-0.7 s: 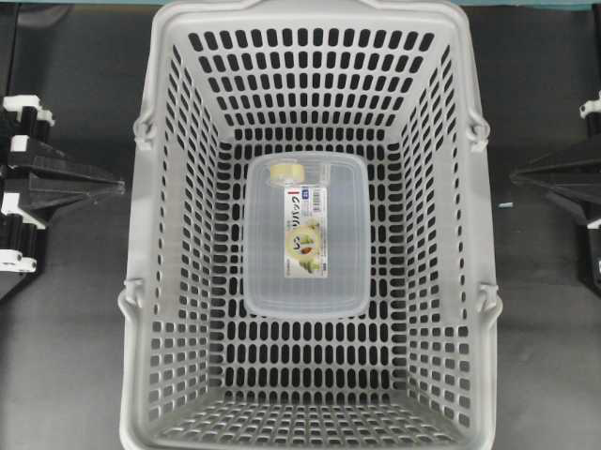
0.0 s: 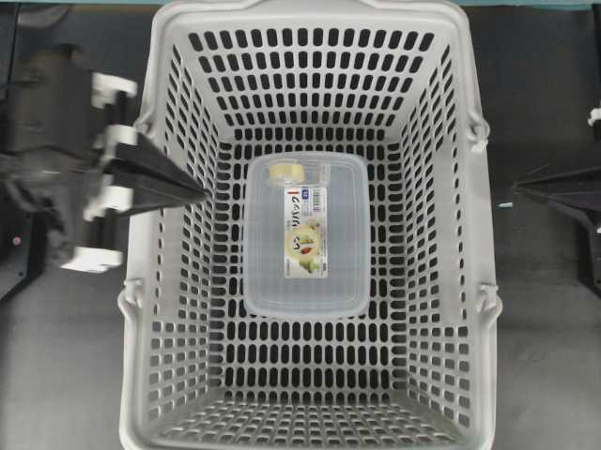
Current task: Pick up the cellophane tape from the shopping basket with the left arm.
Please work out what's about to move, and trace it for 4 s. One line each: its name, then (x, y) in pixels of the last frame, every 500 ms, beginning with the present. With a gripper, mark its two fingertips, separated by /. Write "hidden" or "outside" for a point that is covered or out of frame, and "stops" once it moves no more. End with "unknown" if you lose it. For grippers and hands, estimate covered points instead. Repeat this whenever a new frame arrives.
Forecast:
yellowish cellophane tape roll: (302, 242) (302, 242) (302, 242) (302, 242) (302, 242) (310, 235) (318, 223) (314, 220) (314, 220)
robot's left gripper: (211, 192)/(210, 200) (270, 207)/(269, 218) (304, 194)/(301, 264) (305, 210)/(301, 274) (305, 214)/(302, 272) (317, 218)/(315, 260) (315, 194)/(312, 244) stops
robot's right gripper: (539, 198)/(538, 184) (543, 236)/(535, 152) (546, 235)/(538, 152) (556, 233)/(547, 148) (557, 232)/(549, 147) (557, 232)/(549, 147) (559, 239)/(548, 153) stops

